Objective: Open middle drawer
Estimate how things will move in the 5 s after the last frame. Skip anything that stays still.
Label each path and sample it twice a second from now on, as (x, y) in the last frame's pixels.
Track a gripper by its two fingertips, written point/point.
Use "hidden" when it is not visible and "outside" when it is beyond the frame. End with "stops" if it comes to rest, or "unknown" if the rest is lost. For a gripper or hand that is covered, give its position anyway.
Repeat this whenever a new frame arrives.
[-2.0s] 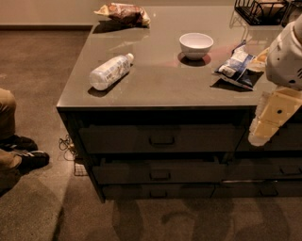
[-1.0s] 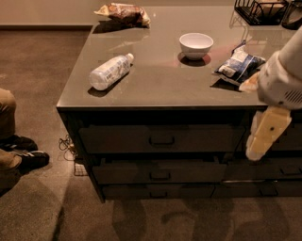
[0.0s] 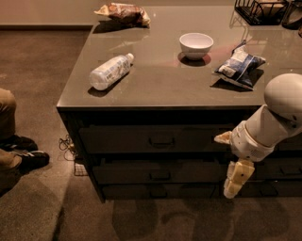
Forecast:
robot gripper: (216, 139)/(228, 195) (215, 140)/(226, 195) (213, 145)/(220, 195) (205, 152)/(213, 199) (197, 159)/(205, 202) (196, 160)/(204, 203) (196, 162)/(202, 204) (196, 161)/(200, 204) (195, 161)/(199, 203) (194, 159)/(199, 201) (193, 159)/(198, 200)

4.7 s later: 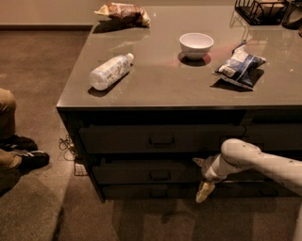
dark gray drawer with metal handle: (159, 169) (159, 169) (159, 169) (159, 169) (159, 172) (160, 175) (160, 178) (160, 180) (160, 183) (161, 185) (161, 186)
robot gripper: (193, 159)/(199, 201) (192, 158)/(198, 200) (191, 159)/(196, 197) (191, 161)/(193, 193) (191, 165)/(192, 191) (191, 170)/(193, 191) (192, 175)/(193, 190) (193, 178)/(193, 193) (194, 183)/(195, 198) (195, 187)/(196, 202) (196, 189)/(197, 205)

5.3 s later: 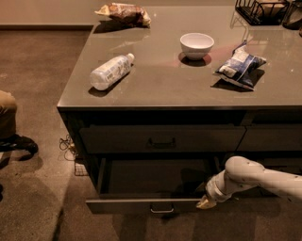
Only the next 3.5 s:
robot gripper: (196, 190)/(197, 206) (197, 192)/(198, 208) (198, 193)/(198, 211) (198, 193)/(200, 215) (198, 188)/(203, 224) (199, 184)/(205, 230) (205, 177)/(212, 226) (210, 172)/(218, 222)

